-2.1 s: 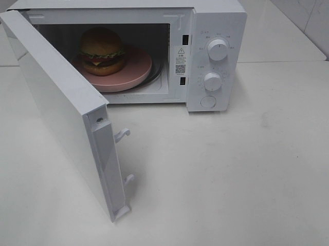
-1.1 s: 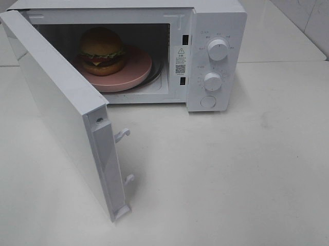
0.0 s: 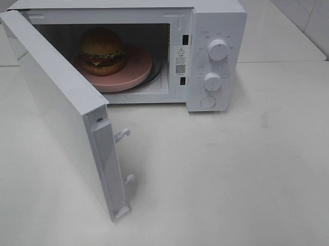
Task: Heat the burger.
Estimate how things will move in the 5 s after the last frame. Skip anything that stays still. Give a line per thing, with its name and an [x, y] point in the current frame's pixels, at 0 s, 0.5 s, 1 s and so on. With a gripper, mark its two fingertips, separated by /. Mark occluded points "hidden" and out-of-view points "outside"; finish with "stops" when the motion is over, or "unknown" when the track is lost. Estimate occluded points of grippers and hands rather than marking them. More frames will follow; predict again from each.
white microwave door: [66, 110] [66, 110] [66, 110] [66, 110] [66, 110] [68, 109] [71, 108] [81, 95] [92, 79] [104, 64] [104, 61]
left gripper: outside outside outside outside outside outside [42, 83]/[5, 82] [70, 74]/[34, 73] [106, 63]/[70, 62] [141, 52]/[105, 51] [155, 53]/[120, 50]

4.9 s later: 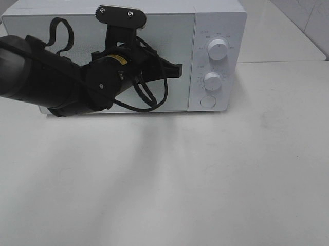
left gripper: [154, 52]/[119, 49] [156, 56]/[122, 53] [188, 99]/[160, 92] [160, 124]/[115, 113] [72, 117]/[21, 111] outside outside outside outside outside outside

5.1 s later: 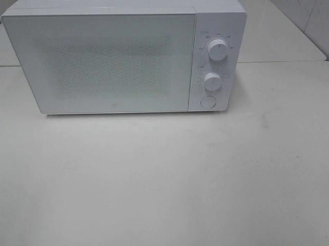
right gripper: outside outside outside outside outside outside [282, 74]/[328, 71] [267, 78]/[312, 76] [241, 85]/[286, 84] [217, 91]/[261, 91] [201, 89]/[243, 89]

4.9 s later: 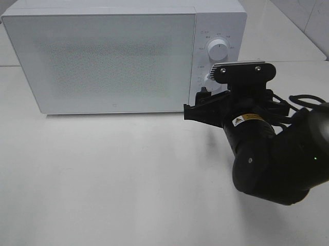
right gripper: [203, 89]/[245, 89] [195, 87]/[234, 87] [195, 78]/[231, 79] [198, 78]/[228, 79] [204, 78]/[221, 81] [205, 77]/[221, 83] [207, 75]/[220, 85] [209, 74]/[217, 88] [211, 73]/[214, 89] [213, 74]/[212, 89] [215, 74]/[211, 89]

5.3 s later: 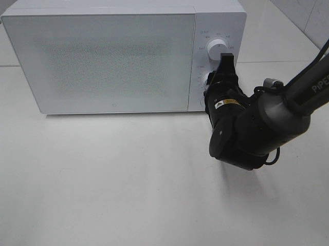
right gripper: [215, 74]/[210, 89] [216, 75]/[209, 88] [216, 74]/[209, 89] [217, 76]/[213, 98] [219, 78]/[219, 112] [234, 117]/[247, 134] [250, 155]/[275, 156] [279, 164]/[315, 165] outside outside outside

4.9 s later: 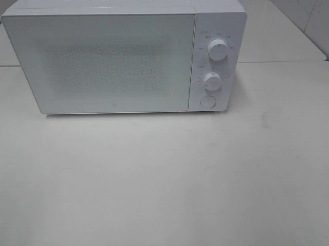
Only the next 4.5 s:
right gripper: outside outside outside outside [308, 42]/[328, 42] [289, 57]/[328, 56] [264, 84]/[310, 83] [226, 107]/[272, 107] [216, 109]/[259, 114] [229, 101]/[248, 131]

